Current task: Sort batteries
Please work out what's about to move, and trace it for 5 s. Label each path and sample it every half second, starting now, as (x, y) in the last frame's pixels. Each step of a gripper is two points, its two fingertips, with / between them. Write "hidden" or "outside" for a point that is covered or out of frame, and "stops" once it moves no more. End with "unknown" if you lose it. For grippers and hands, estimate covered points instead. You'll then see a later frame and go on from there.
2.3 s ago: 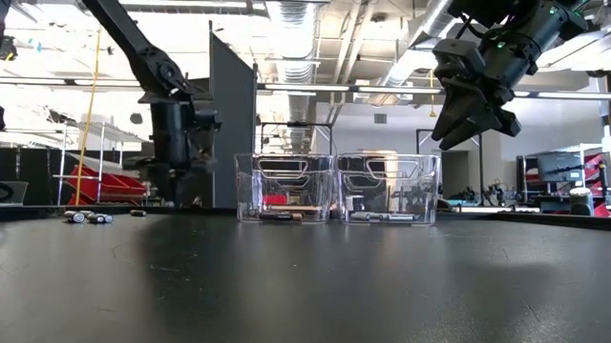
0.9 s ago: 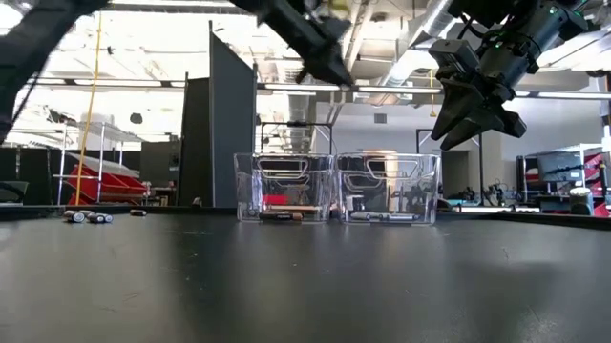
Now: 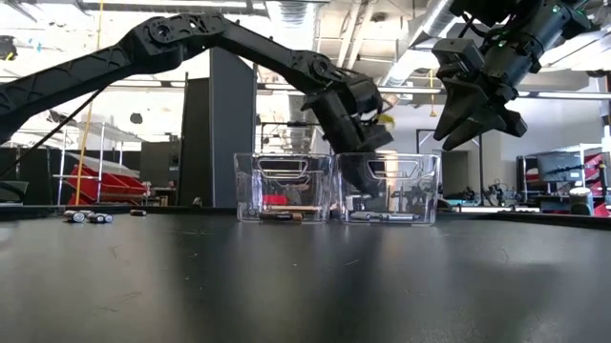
silver battery: (374, 195) (375, 197) (374, 204) (373, 215) stops
left gripper: (372, 197)/(378, 194) (373, 198)/(379, 196) (372, 199)/(380, 196) (369, 199)/(381, 195) (369, 199)/(381, 195) (369, 199)/(381, 195) (369, 188)/(381, 185) (353, 135)/(365, 131) (303, 84)/(313, 78) (235, 97)/(245, 90) (194, 116)/(205, 110)

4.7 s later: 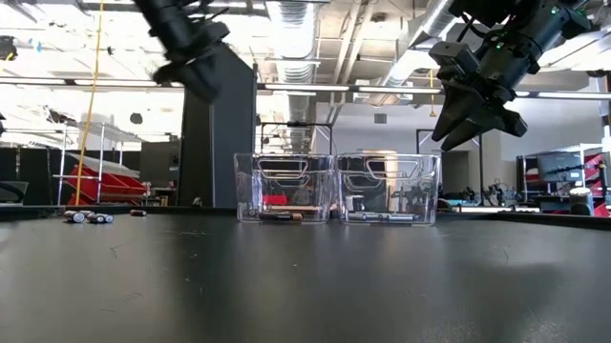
black and copper battery: (138, 212) (138, 212) (138, 212) (138, 212) (138, 212) (138, 212) (138, 212) (137, 212) (135, 212) (136, 191) (144, 157)
left gripper: (207, 103)/(218, 95) (185, 125)/(197, 120) (162, 147)/(177, 145) (139, 169)/(157, 170) (136, 187)/(143, 187) (133, 197)/(142, 196) (130, 206)/(140, 205) (127, 216)/(138, 214) (128, 215)/(136, 213) (129, 194)/(136, 192) (141, 161)/(146, 159)

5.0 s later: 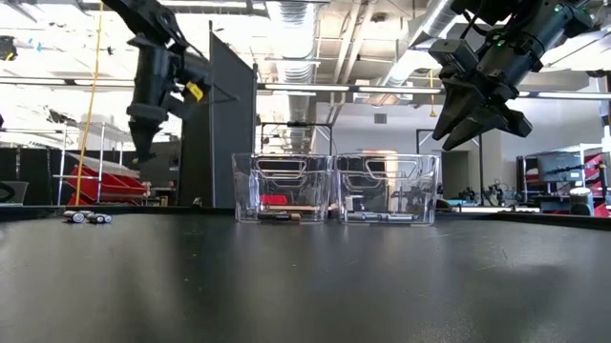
black and copper battery: (144, 157) (177, 147) (229, 104) (267, 72) (280, 107) (289, 156) (292, 188) (293, 208) (291, 212) stops
left gripper: (141, 161)/(146, 159) (175, 149)/(180, 146) (227, 105)/(232, 102) (265, 73)/(269, 70) (278, 107)/(282, 105) (287, 157)/(291, 155) (291, 188)/(296, 186) (291, 206)/(297, 204) (280, 153)/(286, 151) (269, 101)/(276, 97) (225, 100)/(231, 97)

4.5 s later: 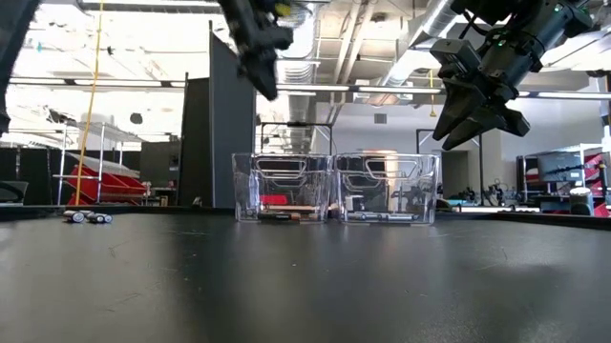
silver battery: (86, 214) (86, 214) (86, 214) (86, 214) (86, 214) (86, 214) (84, 214) (83, 214) (97, 212) (137, 182) (196, 129)
left gripper: (269, 101)/(276, 97) (225, 100)/(231, 97) (181, 99)/(185, 96) (100, 166)/(111, 163) (90, 208)/(99, 205) (83, 215)/(95, 212) (78, 216)/(89, 214) (76, 216)/(85, 214) (91, 214)/(98, 212) (134, 185)/(140, 182) (193, 131)/(198, 129)

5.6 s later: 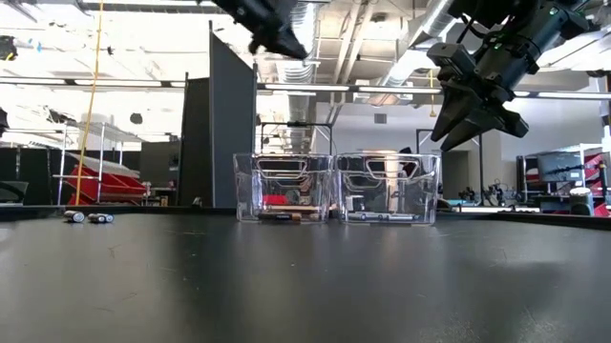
silver battery: (305, 59) (367, 112) (378, 159) (377, 189) (376, 194) (375, 200) (376, 207) (376, 215) stops
left gripper: (303, 60)/(307, 56) (365, 112)/(370, 109) (376, 159)/(381, 156) (375, 190)/(381, 187) (374, 195)/(380, 192) (372, 196)/(380, 194) (370, 192)/(378, 190) (367, 188)/(377, 185) (342, 117)/(350, 114) (270, 54)/(276, 50) (205, 49)/(209, 46)

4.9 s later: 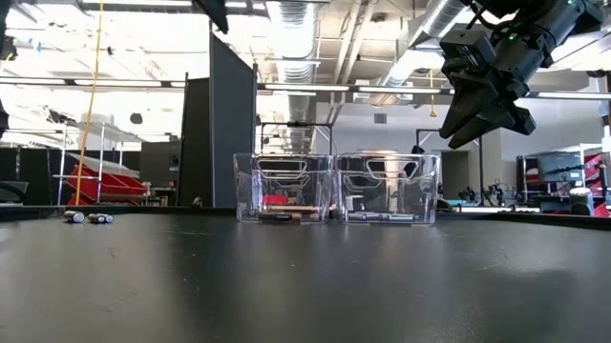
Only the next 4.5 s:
black and copper battery: (74, 216) (74, 216) (74, 216) (74, 216) (74, 216) (78, 216) (82, 216) (87, 214) (115, 182) (208, 113)
small black battery: (97, 218) (97, 218) (97, 218) (97, 218) (97, 218) (101, 218) (106, 218) (131, 218) (158, 217) (182, 217)
small silver battery: (105, 218) (105, 218) (105, 218) (105, 218) (105, 218) (110, 218) (114, 218) (150, 217) (187, 216) (218, 216)
left gripper: (223, 34)/(228, 30) (130, 110)/(135, 107) (81, 168)/(87, 166) (76, 185)/(86, 184) (70, 203)/(86, 201) (63, 216)/(82, 213) (65, 220)/(80, 216) (69, 217)/(82, 213) (100, 187)/(110, 184) (199, 119)/(205, 115)

